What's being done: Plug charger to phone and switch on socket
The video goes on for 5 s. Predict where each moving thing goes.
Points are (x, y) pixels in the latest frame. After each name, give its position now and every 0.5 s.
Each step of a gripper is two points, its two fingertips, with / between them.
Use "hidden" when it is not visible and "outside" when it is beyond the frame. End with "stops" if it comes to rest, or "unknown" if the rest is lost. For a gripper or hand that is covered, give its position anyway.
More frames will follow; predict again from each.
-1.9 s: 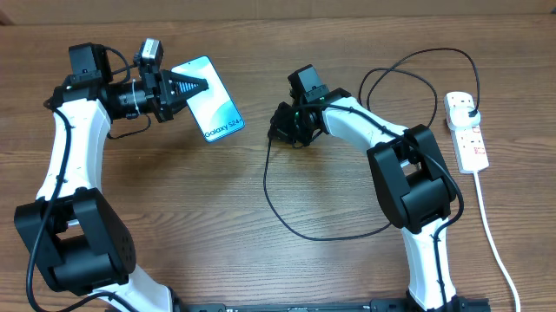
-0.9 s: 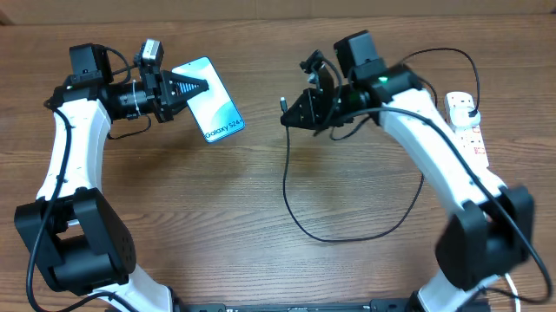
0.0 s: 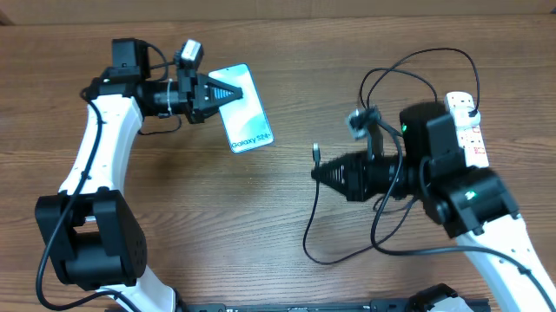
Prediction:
blue-screen Galaxy smartphone: (241, 107) (254, 113) (257, 114) (264, 117) (269, 120) stops
black charger cable plug: (316, 153) (284, 178) (275, 172) (275, 174) (275, 175) (276, 175) stops
robot's left gripper: (243, 93)/(243, 93) (254, 97)/(254, 97) (258, 98)/(258, 98) (268, 103)/(268, 102) (270, 104)/(270, 104) (272, 106)/(272, 105) stops
robot's right gripper: (314, 178)/(314, 177) (284, 198)/(284, 198) (273, 193)/(273, 193) (274, 192)/(274, 192) (275, 195)/(275, 195) stops

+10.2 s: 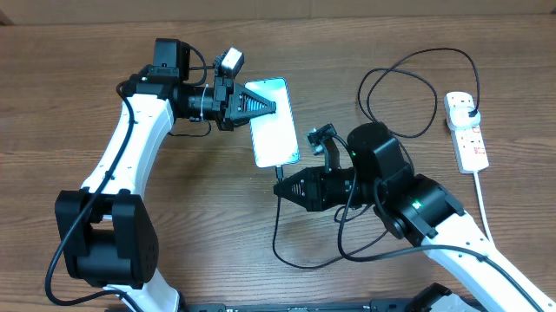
blue-screen Galaxy smartphone: (272, 122) (273, 121) (273, 120) (276, 122) (276, 130) (265, 152) (258, 160) (259, 163) (260, 166) (262, 167) (264, 168)
black charger cable plug: (279, 172) (281, 171) (281, 169) (283, 172) (282, 179) (268, 197) (259, 200) (260, 202) (262, 203) stops
robot's left gripper: (275, 107)/(275, 107) (275, 107)/(275, 107) (275, 106)/(275, 106) (277, 107)/(277, 106) (281, 112)/(281, 112) (265, 141)/(265, 141) (261, 151)/(261, 150) (262, 155)/(262, 155) (262, 156)/(262, 156) (260, 159)/(265, 157) (255, 164)/(264, 159)
robot's right gripper: (278, 188)/(278, 188) (279, 182)/(279, 182) (279, 180)/(279, 180) (278, 178)/(280, 177) (282, 167)/(293, 164) (287, 169)/(303, 168) (295, 178)/(313, 180) stops

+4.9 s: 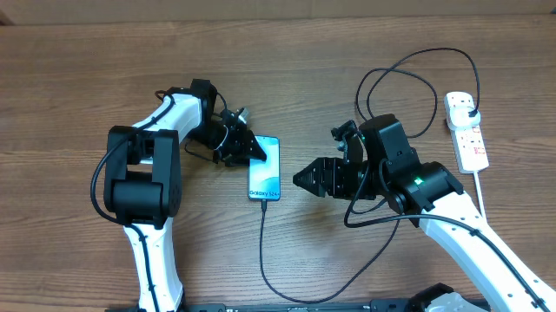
robot's left gripper: (256, 164)/(265, 158) (248, 164)/(259, 159) (230, 165)/(242, 162) (199, 109)/(214, 107) (170, 101)/(217, 99) stops
robot's right gripper: (297, 181)/(316, 183) (297, 180)/(317, 182) (304, 183)/(324, 186) (331, 195)/(339, 196) (383, 167)/(383, 167) (479, 127)/(479, 127) (504, 118)/(504, 118) (499, 123)/(499, 123) (488, 125)/(488, 125) (482, 128)/(482, 128) (477, 127)/(477, 127)

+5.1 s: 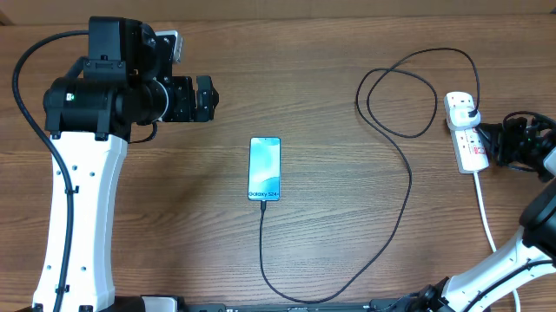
robot's right gripper: (477, 128)/(477, 128) (476, 129)/(476, 129) (472, 130)/(472, 130) (493, 138)/(493, 138) (508, 105)/(508, 105) (411, 125)/(411, 125) (363, 153)/(404, 148) (361, 160)/(409, 154) (369, 143)/(419, 138) (402, 151)/(451, 148) (394, 171)/(440, 162)

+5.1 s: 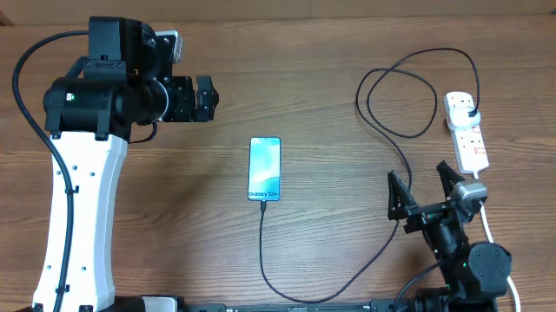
robot's left gripper: (168, 101)/(216, 99) (168, 101)/(216, 99) (168, 101)/(216, 99) (168, 101)/(216, 99) (166, 101)/(214, 99) (139, 115)/(192, 115) (148, 144)/(198, 147) (154, 153)/(203, 157) (146, 169)/(194, 170) (148, 185)/(195, 184) (146, 183)/(193, 183)
robot's right gripper: (393, 173)/(439, 163) (386, 177)/(430, 166) (382, 181)/(424, 170) stops

